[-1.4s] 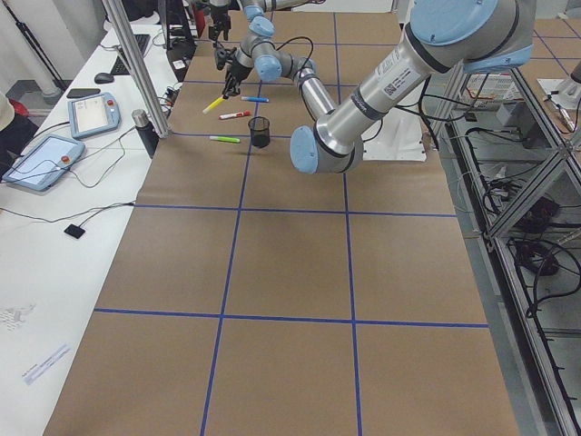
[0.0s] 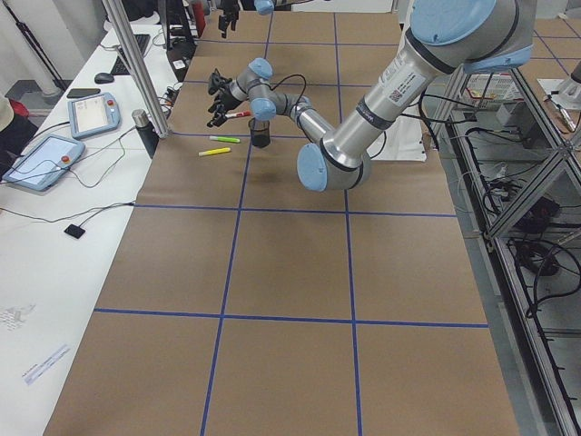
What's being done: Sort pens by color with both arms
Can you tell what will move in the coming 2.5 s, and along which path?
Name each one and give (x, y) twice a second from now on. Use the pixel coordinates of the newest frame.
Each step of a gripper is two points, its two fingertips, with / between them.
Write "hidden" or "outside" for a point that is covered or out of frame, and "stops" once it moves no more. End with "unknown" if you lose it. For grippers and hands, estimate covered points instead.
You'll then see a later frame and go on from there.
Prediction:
robot's left gripper: (208, 125)/(209, 113) (217, 121)/(221, 105) (218, 142)/(223, 123) (198, 185)/(207, 164) (176, 247)/(189, 222) (177, 296)/(191, 266)
robot's right gripper: (224, 40)/(232, 33) (226, 33)/(234, 26) (258, 14)/(263, 8) (285, 9)/(287, 2) stops

